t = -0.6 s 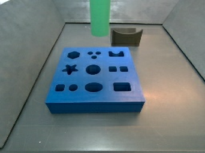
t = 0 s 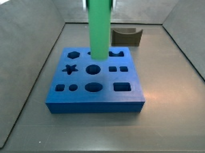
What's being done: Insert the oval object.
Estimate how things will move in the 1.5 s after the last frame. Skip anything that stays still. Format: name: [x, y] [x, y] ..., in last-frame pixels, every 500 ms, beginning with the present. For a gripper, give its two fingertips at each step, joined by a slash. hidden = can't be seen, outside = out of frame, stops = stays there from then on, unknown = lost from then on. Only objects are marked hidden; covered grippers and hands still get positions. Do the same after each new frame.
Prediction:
green oval peg: [100, 28] [97, 47] [96, 57] [95, 63]
robot gripper: [85, 10]/[114, 11] [83, 36]/[112, 37] [82, 50]/[110, 51] [82, 56]/[109, 57]

